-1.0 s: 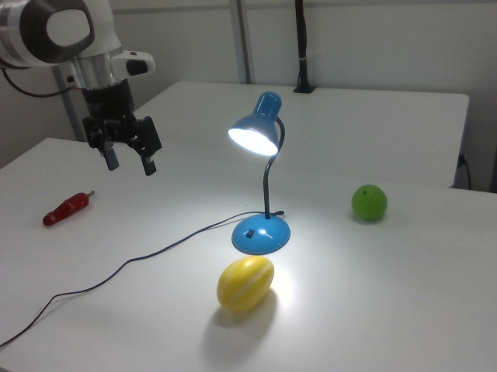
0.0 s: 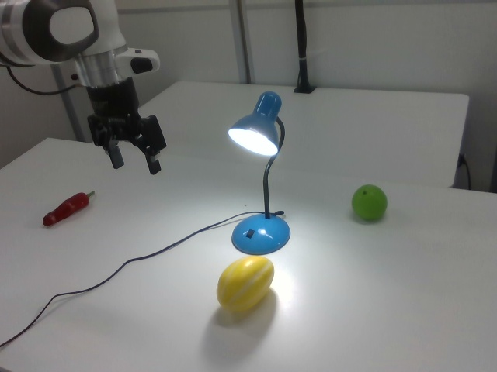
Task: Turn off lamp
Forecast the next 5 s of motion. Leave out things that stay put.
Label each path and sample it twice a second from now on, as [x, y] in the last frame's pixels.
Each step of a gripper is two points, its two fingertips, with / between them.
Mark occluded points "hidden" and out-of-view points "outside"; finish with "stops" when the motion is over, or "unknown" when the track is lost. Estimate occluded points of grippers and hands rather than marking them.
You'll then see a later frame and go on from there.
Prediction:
gripper: [156, 172]/[123, 167] [163, 162]/[130, 157] [168, 160]/[135, 156] [163, 164]/[142, 161] [153, 164]/[153, 164] [164, 170]/[164, 170] [198, 189]/[198, 189] [221, 219]/[221, 219] [233, 235]/[233, 234] [246, 234]/[245, 234] [249, 232]/[249, 232]

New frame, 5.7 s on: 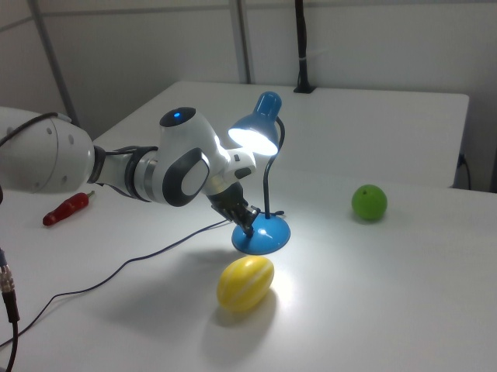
gripper: [251, 231]/[250, 231] [250, 233]/[250, 233] [250, 235]/[250, 235] [247, 243]/[247, 243] [244, 249]/[243, 249] [213, 232]/[212, 232] [168, 195]/[167, 195] [142, 174]/[141, 174] [147, 172]/[140, 171] [167, 167]/[136, 162] [165, 167]/[133, 162]

